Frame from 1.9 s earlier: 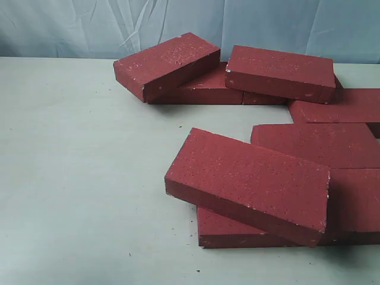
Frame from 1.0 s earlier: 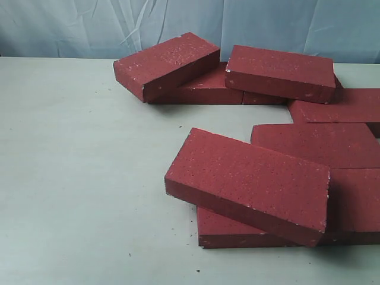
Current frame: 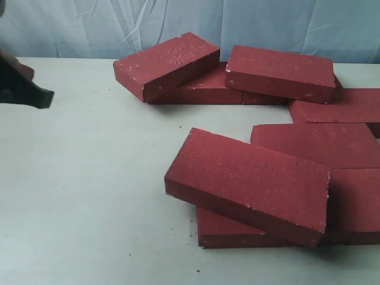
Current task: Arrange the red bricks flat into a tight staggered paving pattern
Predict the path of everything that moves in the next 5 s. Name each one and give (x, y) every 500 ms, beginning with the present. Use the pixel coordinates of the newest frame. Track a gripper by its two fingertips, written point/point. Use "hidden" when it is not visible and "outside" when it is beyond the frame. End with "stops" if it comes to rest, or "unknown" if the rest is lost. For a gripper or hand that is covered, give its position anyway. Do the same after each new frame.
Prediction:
red brick: (248, 185) (248, 185) (248, 185) (248, 185) (243, 180) (227, 156) (188, 128) (143, 125) (139, 137) stops
robot's left gripper: (31, 75)/(31, 75) (94, 142)/(95, 142) (137, 158)/(137, 158) (162, 163)/(162, 163) (172, 166)/(172, 166) (167, 140)/(167, 140) (125, 120)/(125, 120) (73, 134)/(74, 134) (67, 136)/(67, 136) (49, 97)/(50, 97) (51, 120)/(51, 120)
robot's right gripper: outside outside (364, 201)/(364, 201) (345, 205)/(345, 205) (325, 211)/(325, 211) (317, 189)/(317, 189) (269, 130)/(269, 130) (205, 124)/(205, 124) (206, 126)/(206, 126) (219, 106)/(219, 106) (188, 145)/(188, 145)

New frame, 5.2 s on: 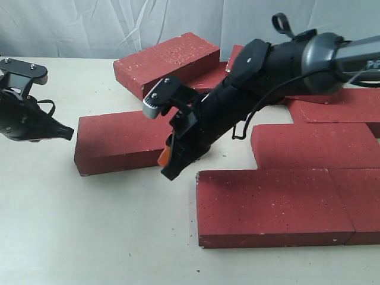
red brick: (138, 140) (138, 140) (143, 135) (149, 128) (150, 126) (151, 122) (152, 119) (152, 119) (158, 118) stops
robot's left gripper: (55, 134)/(55, 134) (72, 138)/(72, 138) (83, 135)/(84, 135) (93, 118)/(93, 118) (82, 122)/(82, 122) (97, 126)/(97, 127) (96, 119)/(97, 119) (91, 121)/(91, 121) (105, 107)/(106, 107) (88, 122)/(89, 122) (93, 124)/(93, 124)
robot's right gripper: (163, 163)/(163, 163) (158, 161)/(158, 161) (161, 155)/(161, 155) (165, 151)/(165, 151) (165, 151)/(165, 151) (167, 144)/(167, 144) (168, 143)/(168, 143) (211, 108)/(211, 108) (220, 116)/(220, 116) (168, 149)/(168, 149) (168, 139)/(168, 139)

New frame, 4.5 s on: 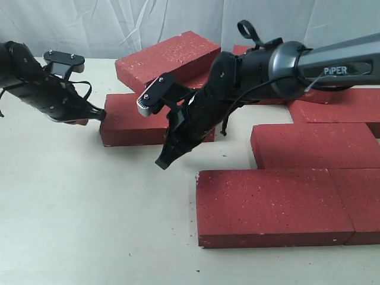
red brick: (158, 118) (158, 117) (157, 117) (157, 116) (161, 116) (169, 115) (178, 117) stops
robot's left gripper: (88, 122)/(89, 122) (93, 124)/(93, 124) (100, 121)/(100, 121) (95, 112)/(96, 112) (110, 119)/(111, 119) (121, 117)/(121, 117) (124, 116)/(124, 116) (116, 126)/(117, 126) (126, 125)/(127, 125) (125, 128)/(125, 128) (126, 125)/(126, 125)
robot's right gripper: (168, 149)/(168, 149) (168, 139)/(168, 139) (167, 141)/(167, 141) (226, 103)/(226, 103) (227, 112)/(227, 112) (228, 111)/(228, 111) (208, 130)/(208, 130) (189, 137)/(189, 137) (188, 127)/(188, 127) (193, 151)/(193, 151) (193, 148)/(193, 148)

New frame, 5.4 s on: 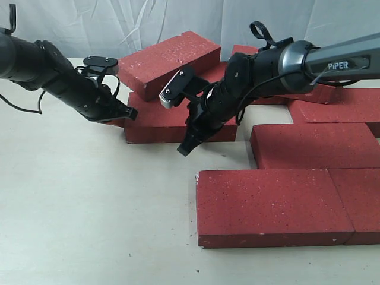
red brick: (180, 116) (181, 114) (181, 114) (182, 114) (184, 114) (188, 114) (188, 114) (188, 114) (189, 114) (196, 114) (202, 114)
robot's left gripper: (126, 124)/(127, 124) (127, 123)/(128, 124) (125, 122)/(125, 122) (124, 122)/(125, 122) (134, 123)/(134, 123) (134, 121)/(135, 122) (134, 122)/(134, 122) (135, 123)/(135, 123) (139, 123)/(139, 123) (145, 120)/(145, 120) (148, 119)/(149, 119)
robot's right gripper: (189, 135)/(189, 135) (188, 130)/(188, 130) (199, 125)/(199, 125) (247, 115)/(247, 115) (247, 116)/(247, 116) (231, 129)/(231, 129) (213, 138)/(213, 138) (224, 139)/(224, 139) (230, 138)/(230, 138) (231, 133)/(231, 133) (229, 127)/(229, 127)

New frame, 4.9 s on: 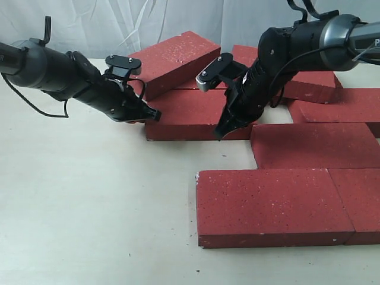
red brick: (201, 115) (208, 114) (212, 114) (215, 114) (221, 114) (228, 113) (235, 113) (242, 113) (246, 113) stops
robot's left gripper: (147, 120)/(147, 120) (155, 119)/(155, 119) (163, 121)/(163, 121) (151, 120)/(151, 120) (166, 117)/(166, 117) (177, 118)/(177, 118) (179, 117)/(179, 117) (189, 116)/(190, 116) (196, 119)/(196, 119) (184, 116)/(184, 116) (185, 108)/(185, 108)
robot's right gripper: (228, 128)/(228, 128) (231, 118)/(231, 118) (231, 118)/(231, 118) (231, 117)/(231, 117) (230, 117)/(230, 117) (230, 117)/(230, 117) (230, 117)/(230, 117) (231, 117)/(231, 117) (231, 117)/(231, 117) (232, 117)/(232, 117) (229, 136)/(229, 136)

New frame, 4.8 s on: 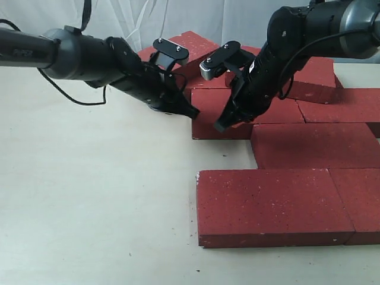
robot's left gripper: (188, 109)/(188, 109) (152, 106)/(152, 107) (141, 111)/(141, 111) (141, 111)/(141, 111) (141, 111)/(141, 111) (151, 107)/(151, 107) (199, 58)/(200, 58) (213, 62)/(214, 62) (216, 74)/(216, 75) (231, 53)/(231, 53) (236, 61)/(236, 61)
robot's right gripper: (232, 123)/(232, 123) (222, 125)/(222, 125) (222, 129)/(222, 129) (220, 134)/(220, 134) (221, 134)/(221, 134) (231, 83)/(231, 83) (362, 55)/(362, 55) (372, 72)/(372, 72) (364, 85)/(364, 85) (361, 86)/(361, 86) (356, 87)/(356, 87)

